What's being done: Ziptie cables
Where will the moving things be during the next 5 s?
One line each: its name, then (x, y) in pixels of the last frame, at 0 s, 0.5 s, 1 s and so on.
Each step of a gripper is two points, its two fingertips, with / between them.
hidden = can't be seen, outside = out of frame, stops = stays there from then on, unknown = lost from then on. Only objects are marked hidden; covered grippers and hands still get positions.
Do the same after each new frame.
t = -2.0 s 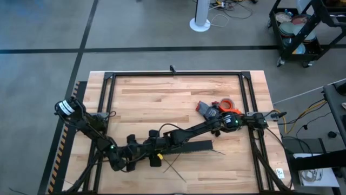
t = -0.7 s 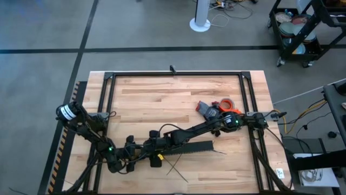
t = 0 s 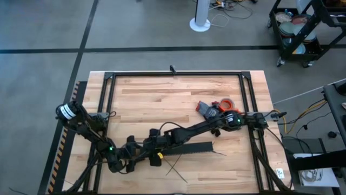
left gripper: (147, 148)/(147, 155) (139, 146)/(139, 155) (132, 144)/(130, 154) (141, 130)/(141, 140) (148, 113)/(148, 120) (136, 101)/(136, 105) (136, 105)/(136, 109) (136, 109)/(136, 113) (136, 113)/(136, 116) (137, 116)/(137, 118) (138, 118)/(138, 119)
right gripper: (138, 152)/(138, 155) (148, 154)/(149, 157) (158, 157)/(159, 159) (169, 147)/(170, 149) (194, 127)/(195, 129) (210, 112)/(210, 118) (211, 112)/(211, 117) (213, 111)/(213, 116) (214, 110)/(214, 115) (215, 113)/(215, 116) (215, 114)/(215, 116)

